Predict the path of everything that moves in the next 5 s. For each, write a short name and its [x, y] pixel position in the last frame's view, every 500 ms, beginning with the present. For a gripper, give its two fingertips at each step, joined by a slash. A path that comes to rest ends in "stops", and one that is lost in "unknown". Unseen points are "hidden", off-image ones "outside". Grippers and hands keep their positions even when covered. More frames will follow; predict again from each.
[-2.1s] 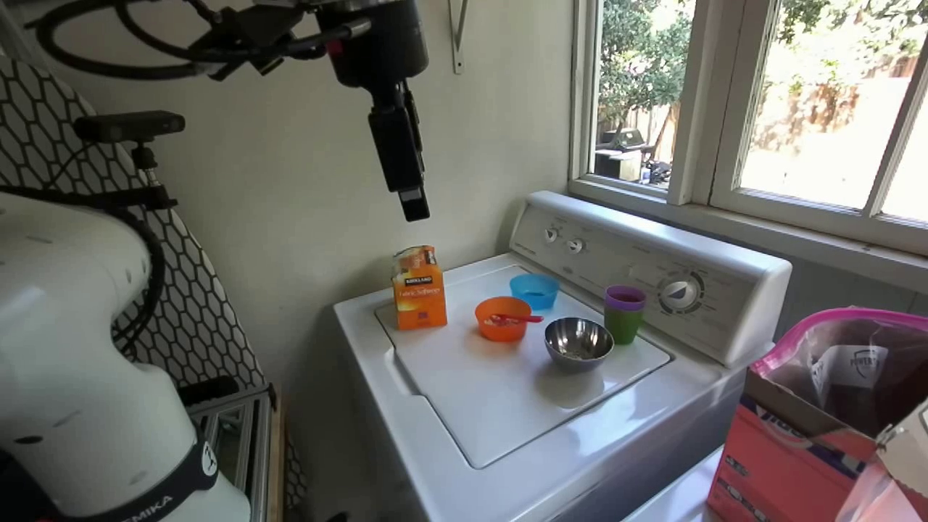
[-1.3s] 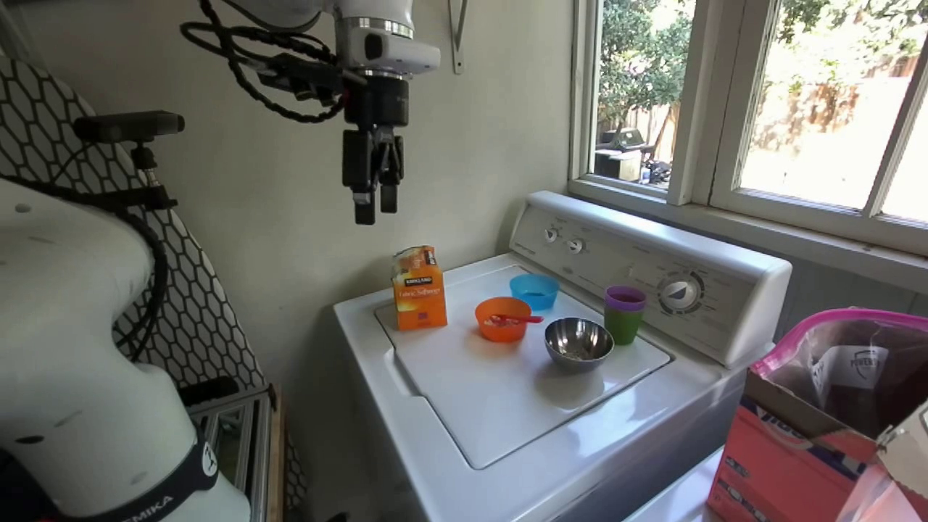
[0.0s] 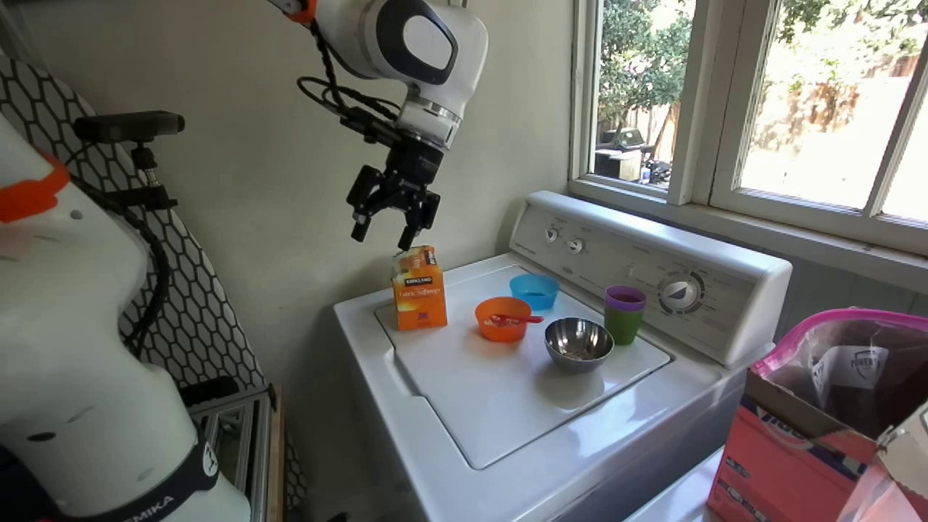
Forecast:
gripper: [359, 242]/[402, 251] [400, 262]/[445, 269] [416, 259]/[462, 263] [460, 268]/[502, 258] [477, 295]/[513, 277] [480, 320]/[517, 302] [487, 317]/[524, 300] [500, 317]/[532, 300] [511, 330]/[544, 315] [521, 330]/[550, 317] [530, 331]/[541, 326]

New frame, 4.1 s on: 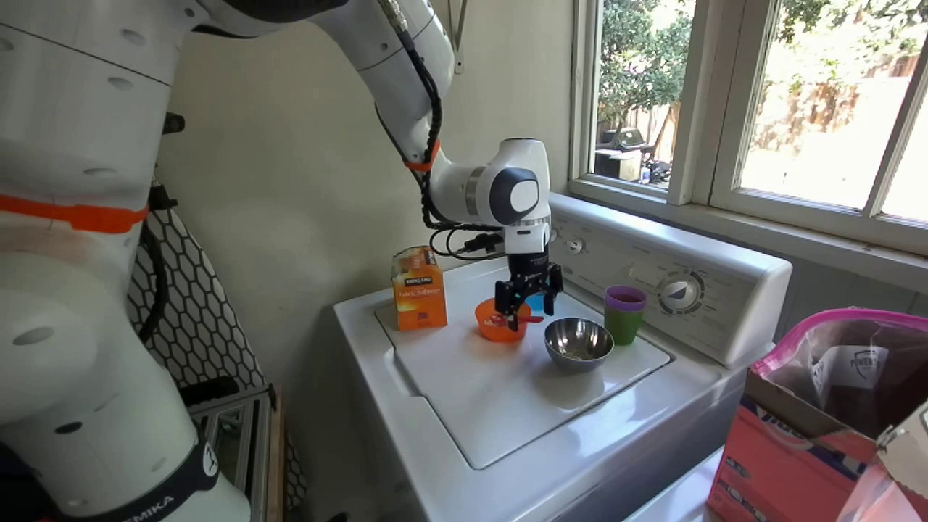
pink plastic spoon: [516, 319] [516, 319] [518, 319] [519, 318] [531, 310] [532, 306] [527, 305] [524, 305] [522, 308] [513, 310] [501, 311]
gripper: [515, 330]/[547, 315] [524, 331]/[547, 320] [532, 330]/[540, 326] [534, 329]/[542, 325] [551, 315]/[559, 311] [550, 304]/[557, 300] [543, 294]/[550, 289] [536, 298]/[544, 292] [534, 303]/[542, 298] [525, 305]/[534, 301] [514, 307]/[523, 304]

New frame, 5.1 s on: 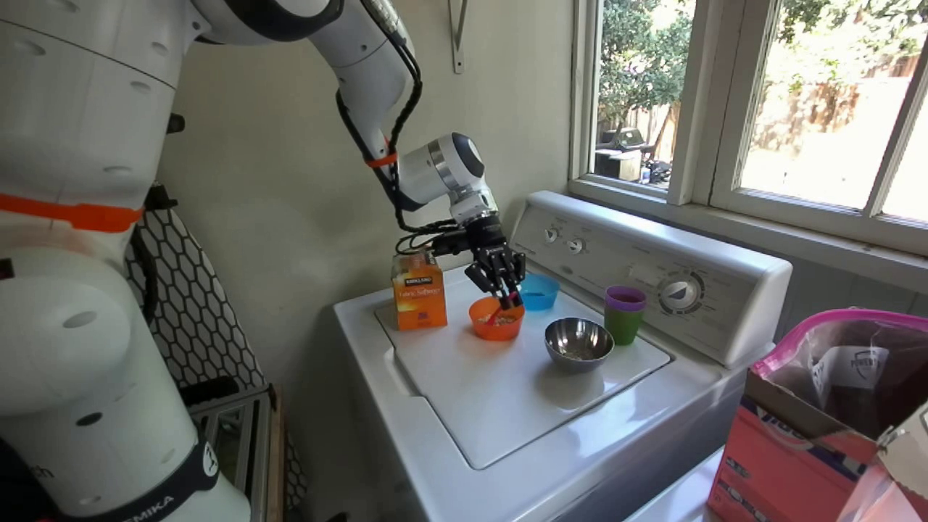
pink plastic spoon: [497, 312] [479, 315] [468, 316] [472, 317] [476, 315] [486, 313] [493, 312] [495, 310] [497, 309] stops
orange plastic bowl: [496, 319] [481, 319] [470, 319] [470, 318] [471, 313] [477, 310] stops
gripper: [510, 308]/[520, 305] [497, 311]/[506, 309] [485, 318]/[495, 317] [484, 326]/[494, 326] [487, 327]/[497, 327] [496, 327]/[506, 326] [506, 329]/[515, 327] [510, 327]/[520, 325] [511, 322]/[521, 320] stops

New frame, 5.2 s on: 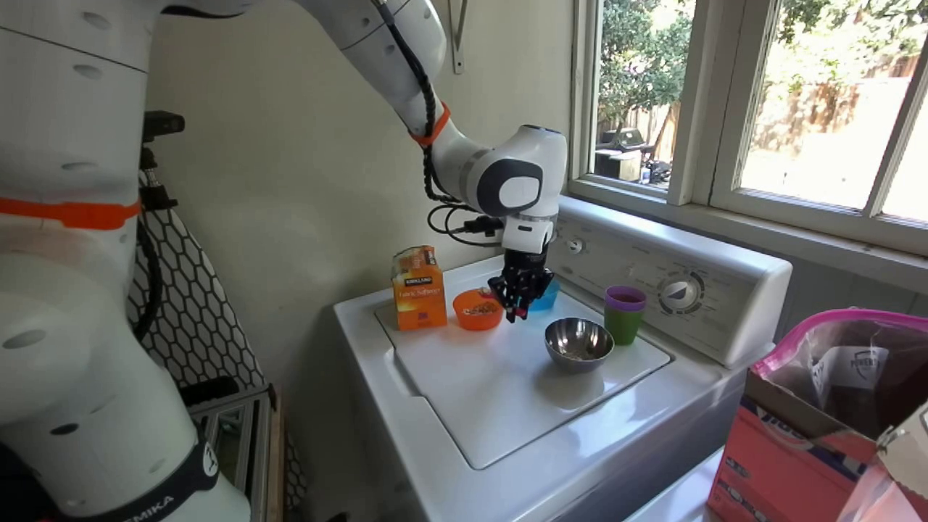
pink plastic spoon: [499, 302] [512, 310] [526, 319] [538, 327] [542, 334] [546, 341] [556, 347] [572, 352] [589, 351] [605, 350] [616, 344]
gripper: [511, 321]/[521, 318] [521, 334]/[532, 331] [537, 351]/[549, 350] [541, 357]/[554, 356] [541, 370]/[556, 370] [541, 370]/[556, 370] [555, 379]/[570, 380] [570, 382]/[586, 385] [594, 382]/[611, 382] [620, 377]/[636, 373] [635, 358]/[649, 350]

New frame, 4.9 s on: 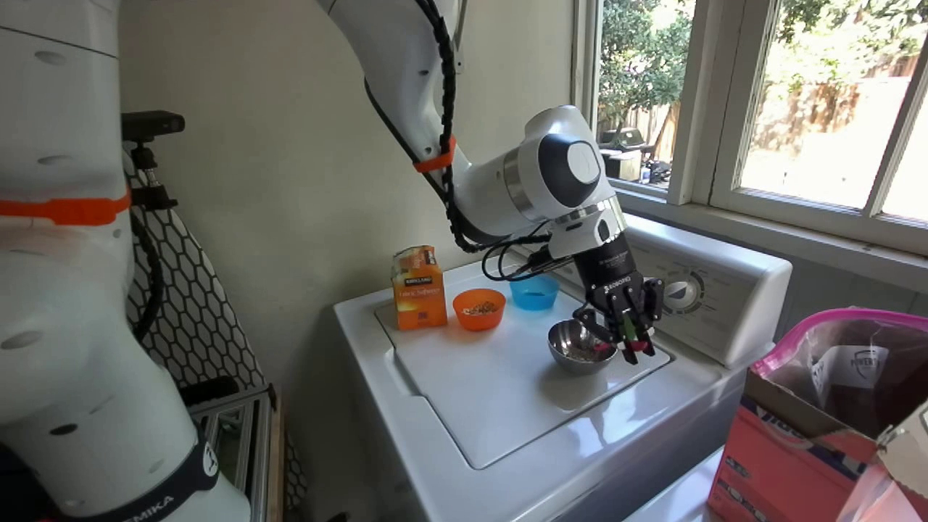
pink plastic spoon: [615, 347] [621, 324] [620, 316] [615, 321] [599, 326] [567, 324] [517, 307] [504, 299] [505, 294] [505, 288] [503, 281]
gripper: [633, 363]/[647, 356] [646, 326]/[656, 316] [641, 314]/[651, 303] [630, 317]/[641, 308] [642, 344]/[655, 335] [579, 342]/[590, 335] [521, 326]/[531, 320] [530, 335]/[540, 330] [530, 318]/[540, 313] [528, 292]/[535, 286] [519, 278]/[526, 272]

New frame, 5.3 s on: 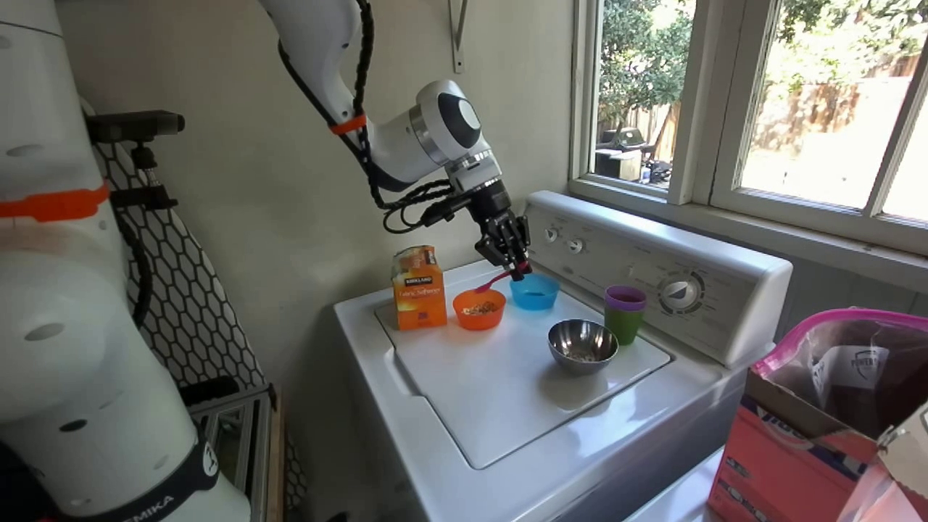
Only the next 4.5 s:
pink plastic spoon: [502, 277] [490, 277] [487, 274] [483, 267] [489, 274] [495, 284] [499, 291] [499, 291] [496, 293] [489, 297]
gripper: [521, 279]/[527, 273] [506, 275]/[514, 271] [504, 269]/[512, 265] [497, 257]/[506, 253] [498, 268]/[507, 264] [509, 277]/[517, 273] [514, 286]/[522, 283] [516, 285]/[524, 281] [511, 283]/[518, 278] [506, 288]/[513, 285]

